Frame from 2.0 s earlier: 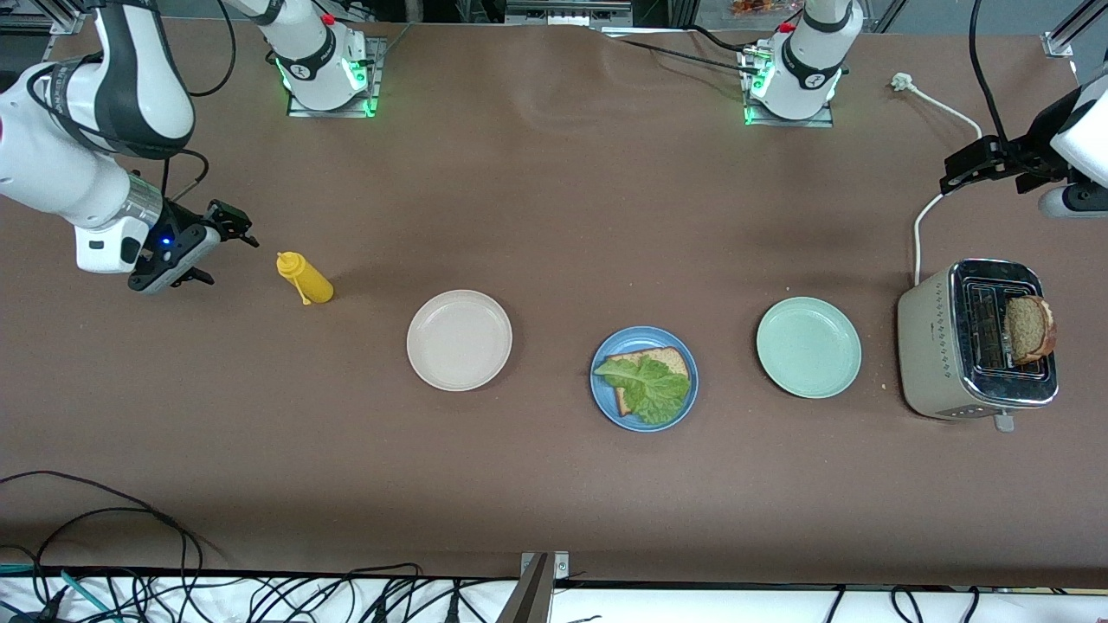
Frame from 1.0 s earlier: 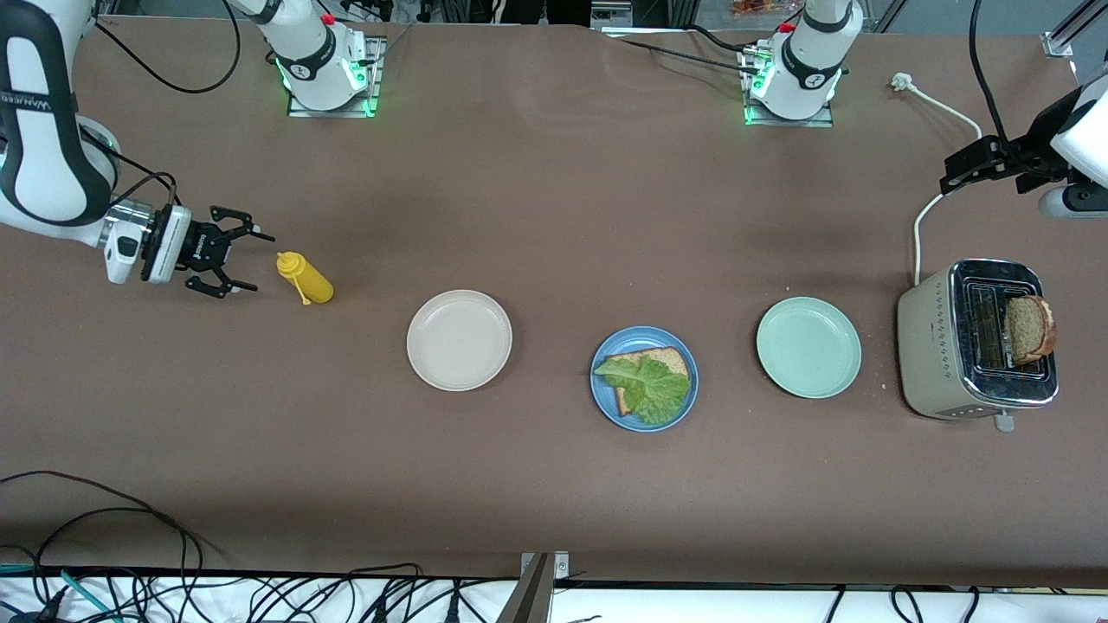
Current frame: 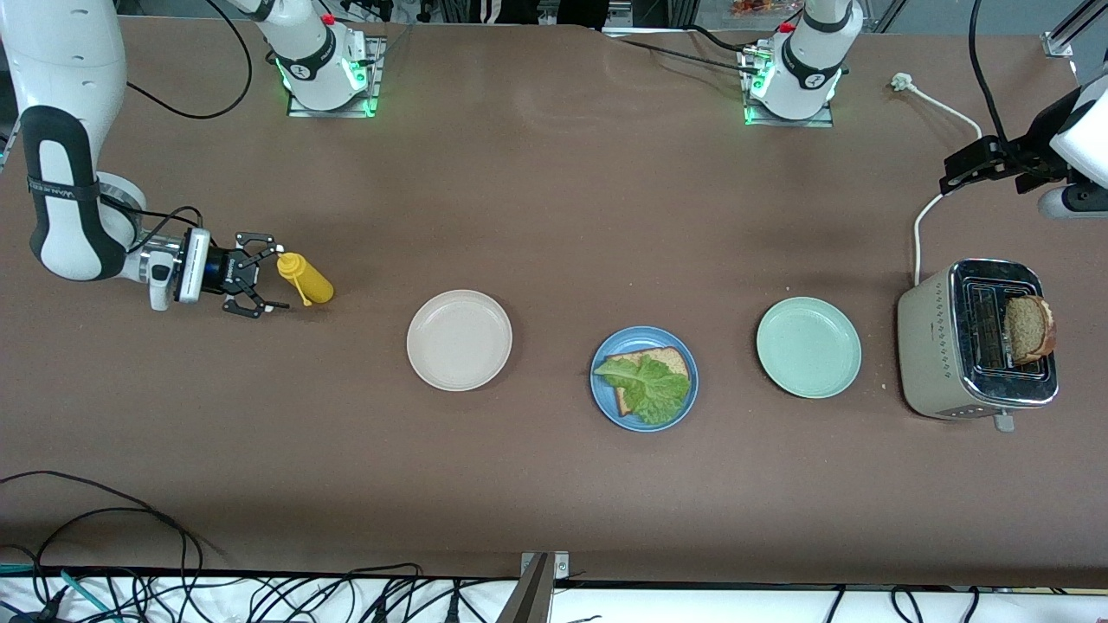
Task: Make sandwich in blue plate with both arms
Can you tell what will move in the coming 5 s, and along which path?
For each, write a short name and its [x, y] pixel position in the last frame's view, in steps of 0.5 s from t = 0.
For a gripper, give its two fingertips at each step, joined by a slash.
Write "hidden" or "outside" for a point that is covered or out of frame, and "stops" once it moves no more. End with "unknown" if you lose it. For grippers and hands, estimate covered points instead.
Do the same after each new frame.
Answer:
yellow mustard bottle: [305, 277] [307, 279] [308, 285] [324, 307] [350, 333] [462, 334] [538, 319] [552, 322] [558, 329] [549, 334] [537, 338]
robot's right gripper: [289, 303]/[297, 258] [307, 307]/[314, 262] [324, 302]/[328, 271] [333, 317]/[334, 304] [371, 337]/[373, 330] [465, 348]/[467, 341] [551, 336]/[555, 331] [566, 340]/[568, 336] [560, 350]/[562, 346] [555, 347]/[556, 343] [534, 352]/[534, 348]

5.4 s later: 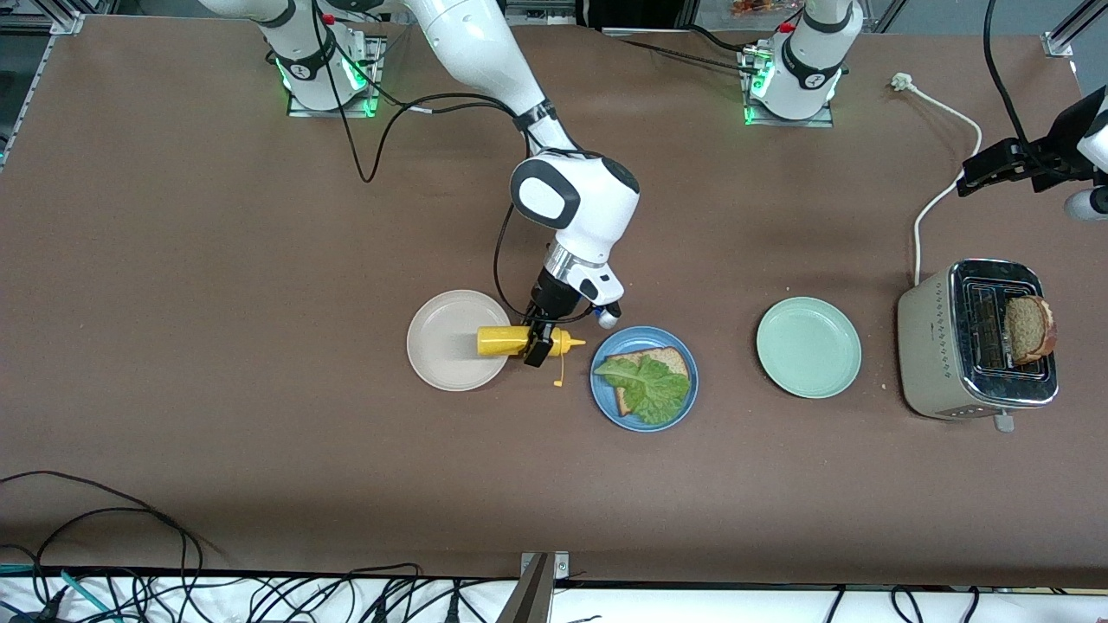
yellow mustard bottle: [526, 341] [528, 339] [528, 331] [460, 304] [389, 277] [325, 261] [290, 261] [295, 276] [316, 288] stops
robot's left gripper: [961, 189]/[1031, 185] [967, 192]/[1035, 187] [969, 193]/[1037, 188] [977, 209]/[1043, 202] [991, 233]/[1060, 223] [994, 254]/[1058, 244] [1026, 287]/[1087, 287] [1036, 305]/[1095, 309] [1021, 312]/[1074, 316] [1019, 315]/[1066, 319] [1028, 316]/[1050, 319]
robot's right gripper: [521, 362]/[521, 358] [523, 361]/[523, 357] [521, 354]/[521, 350] [485, 326]/[488, 321] [400, 295]/[404, 289] [323, 273]/[326, 266] [311, 278]/[313, 271] [323, 285]/[323, 278] [344, 291]/[344, 285] stops

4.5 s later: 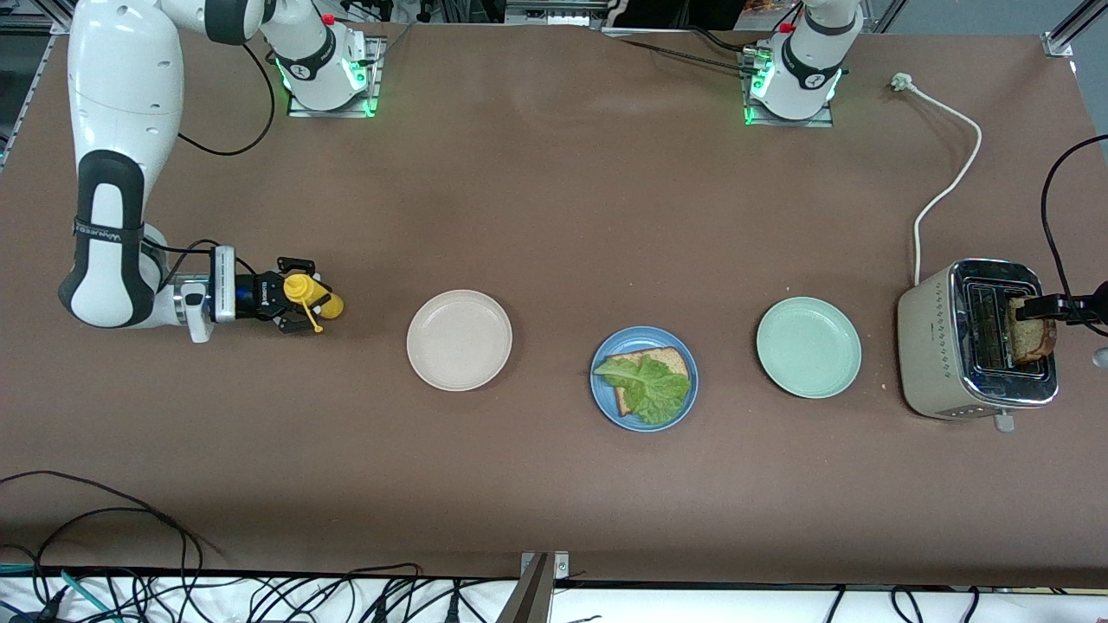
slice of brown toast: [1028, 329] [1029, 329] [1032, 330] [1043, 330] [1062, 320] [1072, 299] [1054, 300] [1011, 308] [925, 305] [838, 304] [737, 324]
robot's left gripper: [1019, 314]/[1066, 319] [1027, 316]/[1051, 319] [1043, 320]/[1051, 320] [1064, 321]/[1069, 321] [1094, 297]/[1100, 298] outside [1091, 272]/[1098, 273] [1042, 283]/[1048, 284] [960, 286]/[965, 287] [860, 283]/[864, 283] [763, 310]/[766, 310]
robot's right gripper: [339, 295]/[338, 289] [340, 294]/[340, 289] [342, 295]/[341, 289] [342, 301]/[340, 283] [339, 310]/[335, 274] [315, 317]/[311, 271] [284, 315]/[277, 267] [246, 306]/[232, 254] [217, 276]/[213, 226] [215, 250]/[234, 209] [207, 241]/[248, 213]

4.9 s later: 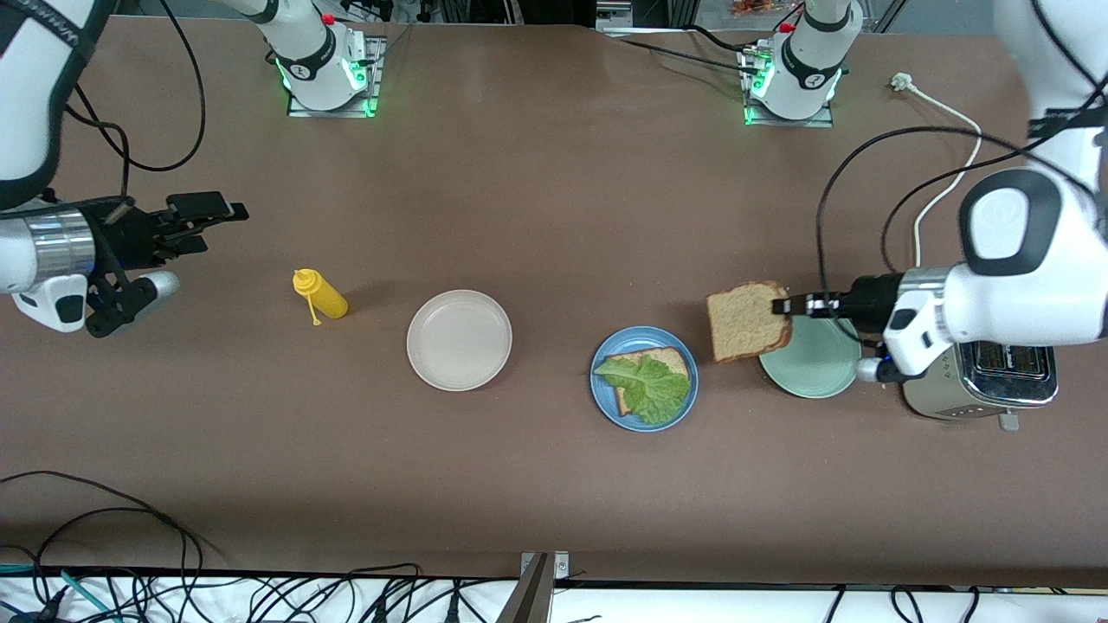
slice of brown toast: [748, 322] [658, 340] [641, 357] [638, 366] [646, 368] stops
robot's left gripper: [775, 304]/[779, 305] [678, 328]/[681, 327] [662, 345]/[665, 345] [660, 353]/[663, 353] [671, 363]/[685, 361] [678, 366]/[695, 366] [713, 375]/[742, 377] [762, 360]/[806, 376] [841, 313]/[898, 334] [907, 238]/[977, 259] [946, 184]/[1024, 199]
robot's right gripper: [207, 242]/[245, 211] [187, 254]/[245, 229] [177, 254]/[238, 233] [168, 260]/[230, 242] [158, 263]/[221, 248] [160, 265]/[223, 254] [163, 264]/[227, 258] [163, 264]/[227, 260] [162, 264]/[225, 261] [164, 266]/[227, 262] [136, 253]/[202, 251]

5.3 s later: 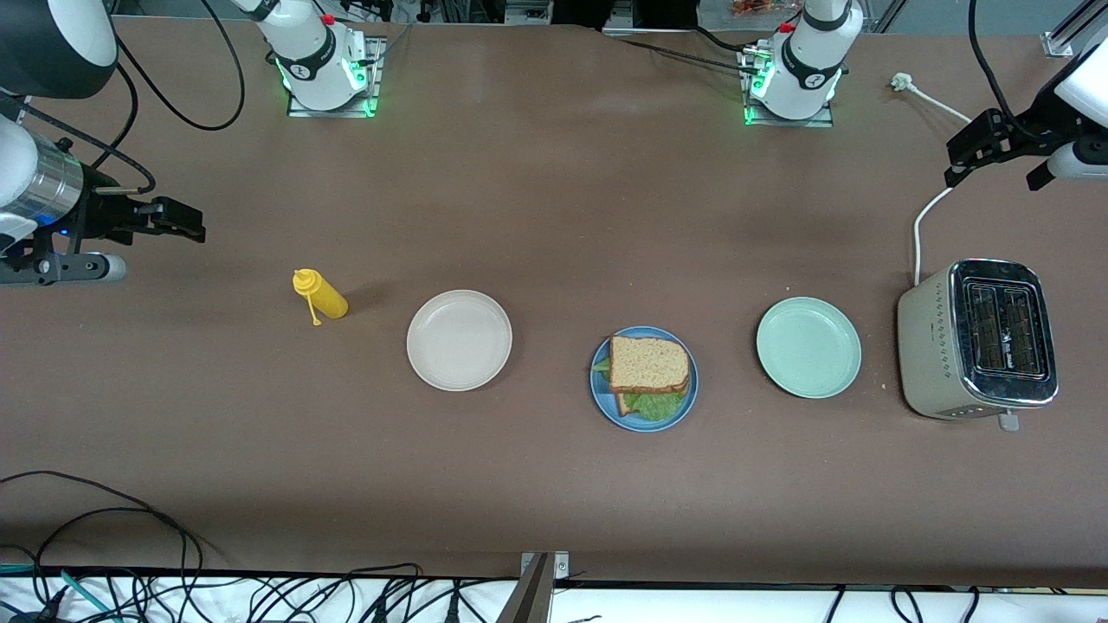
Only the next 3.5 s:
robot's left gripper: [950, 181]/[1026, 184] [950, 201]/[1024, 200] [956, 207]/[1031, 205] [953, 201]/[1027, 199] stops
robot's right gripper: [132, 239]/[199, 237] [148, 225]/[216, 220] [151, 209]/[221, 202] [179, 242]/[243, 235] [172, 250]/[237, 249] [142, 246]/[210, 246] [124, 247]/[193, 249] [118, 250]/[187, 251]

